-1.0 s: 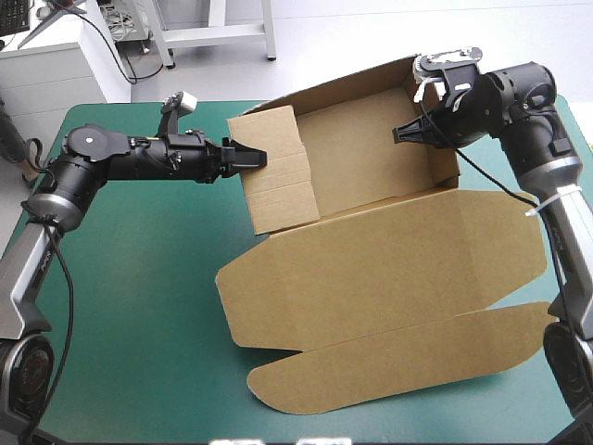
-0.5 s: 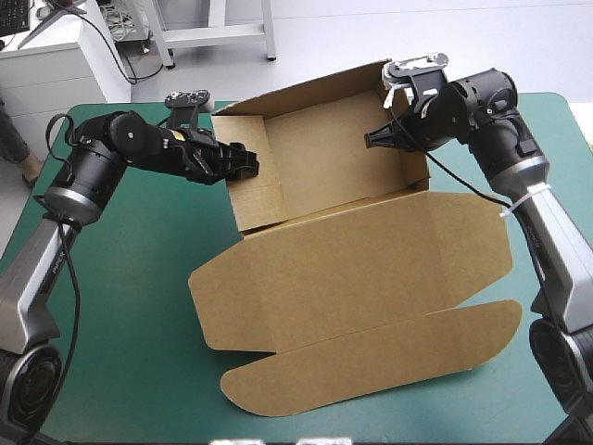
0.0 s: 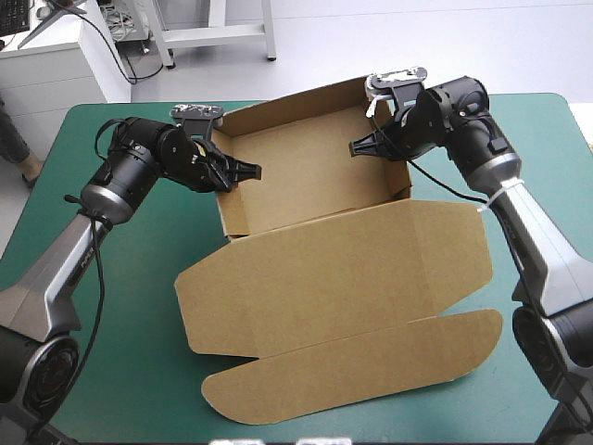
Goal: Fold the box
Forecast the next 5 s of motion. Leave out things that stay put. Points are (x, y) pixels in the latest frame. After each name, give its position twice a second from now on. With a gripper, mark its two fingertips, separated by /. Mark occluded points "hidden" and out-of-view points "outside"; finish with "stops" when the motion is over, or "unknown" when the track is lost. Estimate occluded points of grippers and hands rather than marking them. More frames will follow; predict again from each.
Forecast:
brown cardboard box: (326, 253) (323, 275) (324, 275) (331, 276) (331, 275) (331, 273) (331, 273) (331, 273) (336, 271) (369, 259) (443, 239)
left gripper: (233, 186)/(222, 189) (241, 197)/(230, 198) (246, 199)/(234, 200) (262, 201)/(232, 199) (247, 170)/(217, 170) (210, 133)/(175, 134) (122, 124)/(75, 127) (88, 276)/(56, 282) (94, 366)/(85, 367) (94, 375)/(88, 373) (93, 374)/(86, 372)
right gripper: (387, 159)/(397, 159) (377, 186)/(387, 186) (376, 194)/(387, 193) (365, 190)/(397, 185) (369, 169)/(402, 164) (373, 152)/(406, 147) (375, 149)/(408, 144) (377, 162)/(408, 158) (379, 181)/(404, 178) (425, 178)/(435, 176) (521, 180)/(531, 181)

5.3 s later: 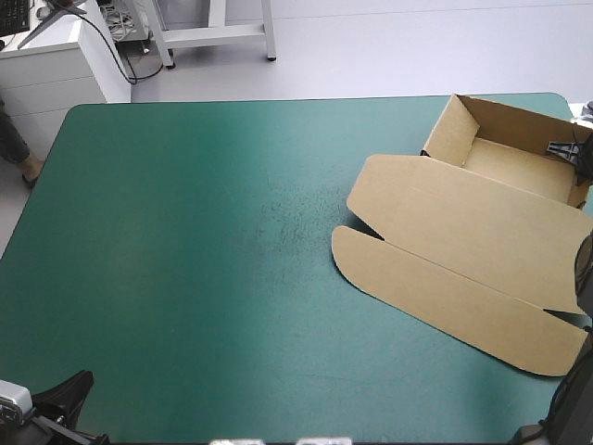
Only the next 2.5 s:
right gripper: (578, 182)/(587, 184) (582, 165)/(591, 170) (591, 120)/(591, 127) (575, 163)/(591, 170) (529, 281)/(560, 284) (478, 346)/(485, 343)

